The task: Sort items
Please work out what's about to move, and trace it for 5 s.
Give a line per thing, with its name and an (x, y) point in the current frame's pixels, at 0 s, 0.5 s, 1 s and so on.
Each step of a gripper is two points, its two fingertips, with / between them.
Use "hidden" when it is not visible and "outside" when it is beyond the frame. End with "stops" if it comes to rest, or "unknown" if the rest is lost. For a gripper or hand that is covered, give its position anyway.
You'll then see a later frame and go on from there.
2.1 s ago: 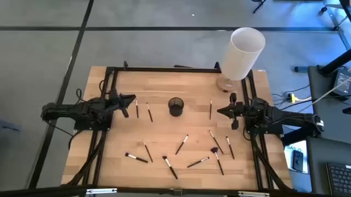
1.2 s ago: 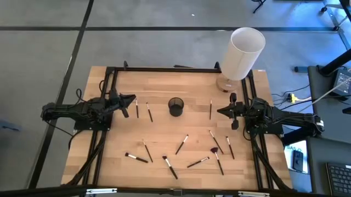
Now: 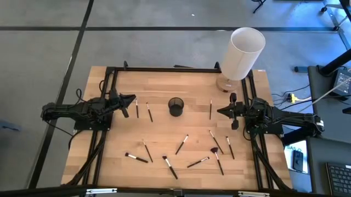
robot's left gripper: (135, 96)/(136, 97) (135, 96)/(136, 97) (128, 86)/(129, 87) (123, 79)/(124, 80) (130, 78)/(131, 79) (132, 73)/(133, 73) (140, 75)/(141, 76) (153, 79)/(153, 80) (157, 80)/(158, 81) (154, 75)/(155, 76) (155, 83)/(155, 84)
robot's right gripper: (217, 112)/(217, 111) (217, 112)/(217, 111) (217, 112)/(217, 111) (218, 104)/(218, 103) (223, 98)/(223, 97) (214, 112)/(214, 112) (212, 106)/(212, 106) (209, 102)/(210, 102) (209, 104)/(213, 103) (211, 108)/(212, 108) (208, 101)/(209, 101)

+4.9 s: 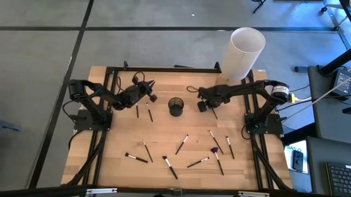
thin black makeup brush: (213, 111) hidden (177, 95) (175, 102) stops
thin black makeup brush: (149, 112) (149, 112) (149, 112) (149, 112) (149, 112) (149, 112) (149, 112) (149, 111) (149, 109) (164, 97) (172, 96)
robot's left gripper: (154, 82)/(155, 83) (155, 87)/(155, 88) (152, 83)/(153, 84) (151, 86)/(152, 87) (152, 96)/(154, 98) (147, 103)/(149, 104) (145, 105)/(150, 106) (144, 109)/(148, 110) (146, 107)/(146, 107) (168, 90)/(168, 90) (176, 91)/(177, 91)
robot's right gripper: (211, 104)/(211, 103) (193, 92)/(193, 92) (175, 91)/(176, 91) (172, 97)/(174, 95) (177, 98)/(179, 95) (191, 100)/(193, 97) (200, 100)/(202, 98) (203, 106)/(205, 103) (204, 106)/(206, 103) (211, 93)/(214, 91) (212, 87)/(215, 85)

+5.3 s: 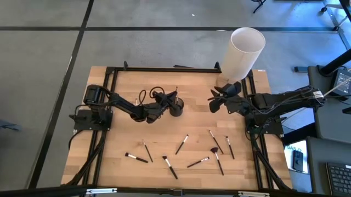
thin black makeup brush: (175, 97) (177, 101) stops
thin black makeup brush: (137, 108) (137, 108) (137, 108) (137, 108) (137, 108) (135, 108) (142, 106) (168, 94) (172, 99) (176, 103) (177, 105)
robot's left gripper: (176, 92)/(177, 93) (175, 92)/(178, 94) (154, 94)/(156, 96) (136, 100)/(138, 100) (135, 102)/(138, 102) (136, 103)/(137, 103) (146, 99)/(146, 99) (173, 88)/(174, 88) (178, 92)/(179, 93) (177, 92)/(180, 94) (169, 97)/(171, 99)
robot's right gripper: (211, 90)/(214, 87) (209, 93)/(212, 91) (204, 98)/(207, 95) (206, 97)/(209, 95) (206, 92)/(209, 90) (203, 97)/(205, 95) (203, 104)/(205, 102) (208, 100)/(211, 98) (212, 106)/(215, 103) (215, 110)/(218, 107) (221, 126)/(224, 124)

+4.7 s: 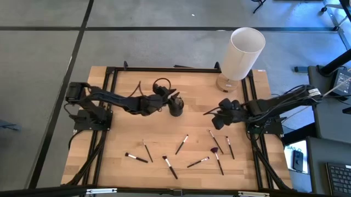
small dark-tipped makeup brush: (230, 148) (230, 148) (230, 148) (226, 144) (216, 136) (211, 129) (210, 129) (213, 128) (213, 127) (197, 114) (179, 97)
robot's left gripper: (176, 90)/(179, 93) (166, 99)/(168, 101) (165, 104)/(167, 106) (164, 102)/(166, 105) (163, 101)/(165, 103) (162, 98)/(164, 100) (163, 98)/(165, 101) (162, 99)/(164, 102) (161, 100)/(163, 102) (158, 97)/(160, 100) (158, 96)/(160, 99)
robot's right gripper: (214, 115)/(217, 112) (230, 133)/(233, 131) (227, 143)/(230, 141) (228, 144)/(229, 143) (218, 132)/(218, 132) (201, 110)/(201, 110) (207, 122)/(210, 119) (211, 126)/(213, 125) (209, 123)/(209, 123) (191, 91)/(191, 91) (177, 90)/(178, 89)

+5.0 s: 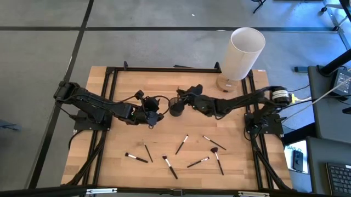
small dark-tipped makeup brush: (179, 97) (176, 105) stops
long slim makeup brush: (214, 143) (214, 143) (214, 143) (214, 143) (214, 143) (213, 139) (204, 125) (197, 124) (192, 122) (199, 124) (206, 129)
robot's left gripper: (158, 96)/(160, 99) (157, 98)/(160, 100) (159, 102)/(161, 104) (163, 103)/(165, 105) stops
robot's right gripper: (177, 90)/(178, 89) (177, 93)/(180, 90) (196, 116)/(198, 113) (207, 139)/(209, 137) (210, 142)/(211, 139) (210, 137)/(210, 137) (200, 110)/(200, 110) (195, 115)/(196, 114) (188, 120)/(191, 116) (204, 127)/(204, 127) (214, 133)/(215, 131)

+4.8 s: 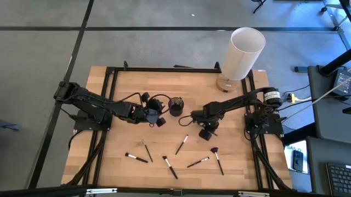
long slim makeup brush: (207, 129) (205, 130) (203, 132) (202, 132) (205, 130) hidden hidden hidden hidden (175, 103) (175, 103)
robot's left gripper: (163, 103)/(165, 106) (163, 103)/(165, 106) (163, 104)/(165, 106) (163, 104)/(164, 107) (163, 104)/(164, 107) (162, 104)/(163, 107) (161, 104)/(163, 106) (161, 103)/(162, 106) (160, 104)/(161, 106) (159, 105)/(161, 108) (172, 120)/(174, 123)
robot's right gripper: (212, 133)/(212, 132) (208, 129)/(209, 127) (200, 125)/(204, 122) (199, 126)/(203, 124) (204, 126)/(204, 126) (201, 124)/(201, 123) (190, 98)/(191, 98) (176, 88)/(176, 88) (174, 95)/(177, 93) (181, 99)/(184, 97) (200, 103)/(203, 100)

